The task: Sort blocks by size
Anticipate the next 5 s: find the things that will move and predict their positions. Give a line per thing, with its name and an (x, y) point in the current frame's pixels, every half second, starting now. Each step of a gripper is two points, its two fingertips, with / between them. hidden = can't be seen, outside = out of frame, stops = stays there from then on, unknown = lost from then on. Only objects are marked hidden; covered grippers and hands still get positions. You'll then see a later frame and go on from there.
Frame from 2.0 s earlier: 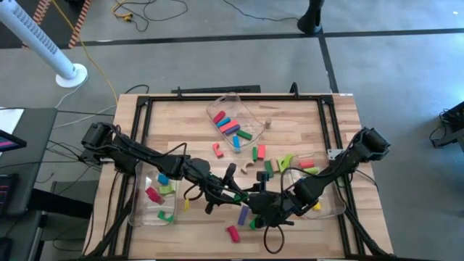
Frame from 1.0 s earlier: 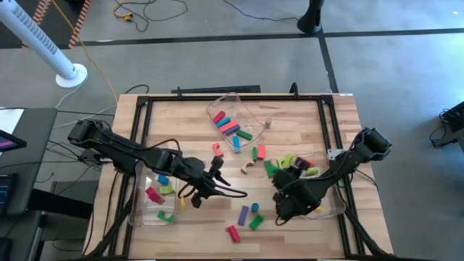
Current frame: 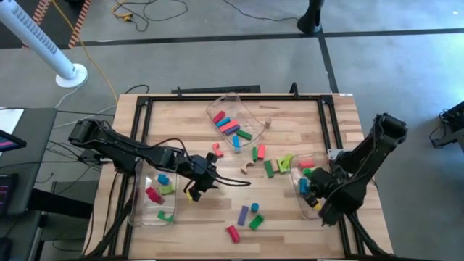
green cylinder: (307, 173) (309, 177) (310, 181) hidden hidden hidden hidden hidden hidden hidden (311, 190)
robot's left gripper: (222, 180)/(219, 188) (222, 182)/(218, 190) (222, 182)/(218, 190) (222, 182)/(218, 190) (216, 184)/(212, 191) (215, 181)/(211, 188) (203, 175)/(200, 182) (188, 164)/(186, 172) (180, 157)/(180, 165) (188, 162)/(188, 170) (193, 171)/(191, 179)
robot's right gripper: (310, 181)/(316, 176) (311, 183)/(316, 178) (310, 184)/(317, 178) (308, 184)/(316, 177) (302, 185)/(308, 177) (292, 187)/(297, 178) (274, 191)/(276, 180) (266, 199)/(267, 187) (257, 193)/(258, 182) (256, 183)/(258, 172) (253, 173)/(254, 162)

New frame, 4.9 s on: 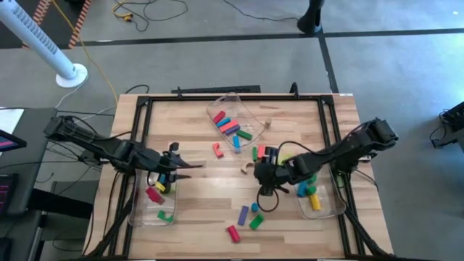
plain wooden arch block: (247, 167) (247, 167) (247, 167) (247, 167) (247, 168) (247, 168) hidden hidden (229, 196) (227, 197) (226, 198)
robot's left gripper: (193, 169)/(191, 177) (197, 181)/(195, 189) (207, 188)/(205, 196) (209, 189)/(207, 197) (209, 189)/(207, 197) (209, 189)/(207, 196) (209, 189)/(207, 196) (213, 190)/(210, 196) (214, 195)/(211, 200) (227, 194)/(222, 200) (228, 195)/(223, 201)
robot's right gripper: (254, 174)/(255, 164) (250, 163)/(251, 153) (250, 161)/(250, 151) (247, 165)/(247, 156) (247, 164)/(247, 161) (247, 168)/(247, 165) (245, 174)/(245, 171) (234, 188)/(234, 185) (230, 194)/(229, 190) stops

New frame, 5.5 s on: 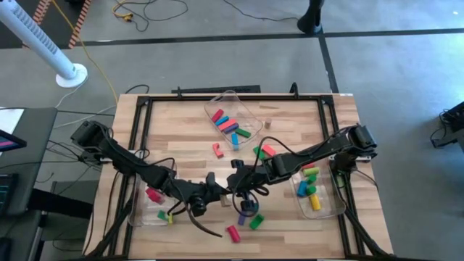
plain wooden arch block: (225, 199) (225, 199) (216, 196) (181, 181) hidden hidden hidden hidden hidden hidden hidden
robot's left gripper: (229, 194)/(225, 198) (228, 195)/(225, 199) (218, 192)/(215, 196) (182, 174)/(180, 181) (162, 180)/(160, 187) (156, 182)/(155, 189) (159, 182)/(157, 190) (160, 182)/(158, 191) (175, 190)/(172, 199) (185, 196)/(181, 205) (196, 192)/(193, 201)
robot's right gripper: (227, 194)/(226, 190) (228, 194)/(227, 190) (234, 197)/(232, 184) (242, 204)/(240, 190) (247, 215)/(243, 201) (249, 221)/(245, 208) (248, 225)/(244, 211) (249, 227)/(244, 213) (250, 228)/(244, 214) (249, 228)/(244, 214) (244, 224)/(239, 210)

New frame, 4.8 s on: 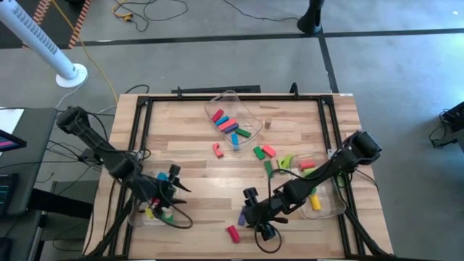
robot's left gripper: (191, 192)/(187, 201) (207, 193)/(204, 201) (212, 191)/(209, 199) stops
robot's right gripper: (247, 227)/(241, 214) (244, 218)/(239, 205) (245, 217)/(240, 205) (247, 215)/(242, 203) (253, 208)/(249, 196) (258, 196)/(255, 184) (252, 198)/(249, 185) (247, 204)/(242, 192) (244, 214)/(238, 202) stops

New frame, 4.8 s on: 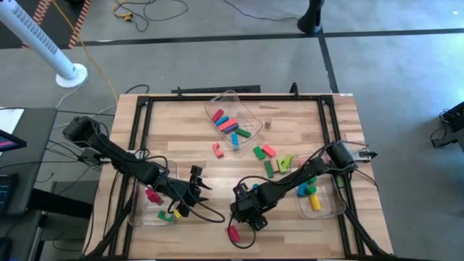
purple rectangular block: hidden hidden hidden hidden (228, 193) (223, 180) (219, 175) (218, 174) (218, 173) (219, 172) (222, 163)
robot's left gripper: (211, 190)/(209, 199) (211, 190)/(209, 199) (211, 190)/(209, 199) (211, 190)/(209, 199) (214, 185)/(212, 194) (219, 177)/(218, 185) (221, 169)/(220, 178) (223, 166)/(222, 175) (223, 167)/(223, 173) stops
robot's right gripper: (247, 216)/(241, 205) (242, 212)/(237, 201) (244, 208)/(242, 204) (244, 206)/(242, 203) (236, 191)/(234, 187) (230, 178)/(229, 174) (225, 176)/(225, 171) (224, 174)/(224, 170) (228, 170)/(228, 165) stops

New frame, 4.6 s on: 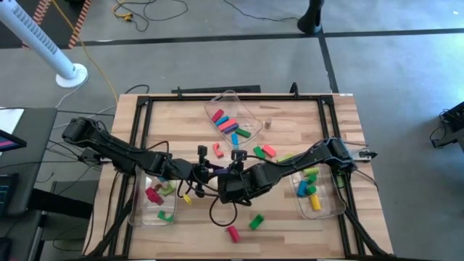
purple rectangular block: (220, 172) (223, 161) (225, 146) (223, 121) (228, 121) (226, 124) (225, 125) (223, 139) (218, 149) stops
clear container of rectangular blocks: (233, 120) (233, 120) (233, 120) (233, 120) (233, 120) (233, 120) (233, 120) (230, 136) (225, 151) stops
coral arch block: (218, 150) (218, 150) (218, 150) (218, 150) (218, 150) (218, 150) (218, 150) (215, 152) hidden (204, 158) hidden
robot's left gripper: (223, 169)/(223, 172) (224, 167)/(223, 170) (225, 145)/(225, 148) (222, 120)/(222, 122) (229, 120)/(230, 123) (229, 121)/(230, 126) (230, 125)/(232, 132) (225, 154)/(223, 161) (213, 181)/(209, 189) (209, 195)/(204, 203) (216, 187)/(212, 195)
robot's right gripper: (228, 171)/(229, 166) (230, 172)/(231, 163) (249, 174)/(251, 163) (258, 188)/(261, 178) (262, 194)/(265, 184) stops

